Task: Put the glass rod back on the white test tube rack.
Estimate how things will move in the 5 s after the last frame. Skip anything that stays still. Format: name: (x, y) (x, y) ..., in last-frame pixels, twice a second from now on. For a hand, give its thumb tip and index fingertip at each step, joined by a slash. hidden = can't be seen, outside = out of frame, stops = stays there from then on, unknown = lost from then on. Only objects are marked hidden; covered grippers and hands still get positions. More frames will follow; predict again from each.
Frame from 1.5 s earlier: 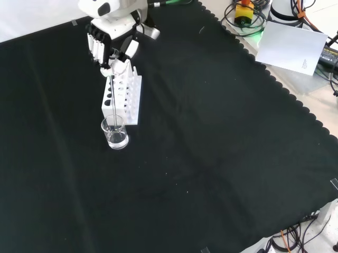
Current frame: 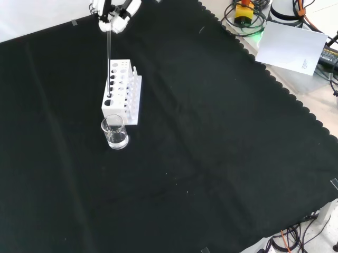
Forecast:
glass rod: (109, 60) (115, 47) (122, 33) (127, 24) (126, 30) (125, 36) (124, 37) (121, 40) (122, 42) (123, 46) (122, 50)
white and black robot hand: (115, 28)/(106, 28) outside outside outside (132, 2)/(123, 0) (130, 7)/(121, 5) (129, 8)/(119, 6) (126, 12)/(117, 9) (127, 14)/(118, 12) (127, 19)/(118, 18) (125, 24)/(117, 23)

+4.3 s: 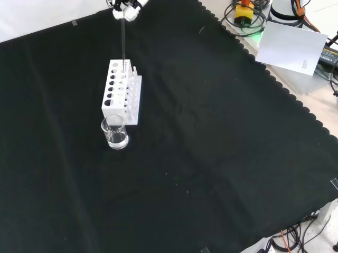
glass rod: (124, 45) (123, 48) (122, 54) (121, 58) (119, 60) (118, 62) (117, 63) (118, 65) (119, 65) (122, 65) (124, 64)
white and black robot hand: (128, 18)/(119, 16) (126, 22)/(117, 20) (124, 27)/(115, 26) (122, 33)/(114, 32) (119, 35)/(111, 34) (116, 37)/(108, 37) (115, 39)/(107, 39) (117, 41)/(108, 41) (120, 41)/(106, 43) (125, 40)/(103, 43) (126, 34)/(102, 36)

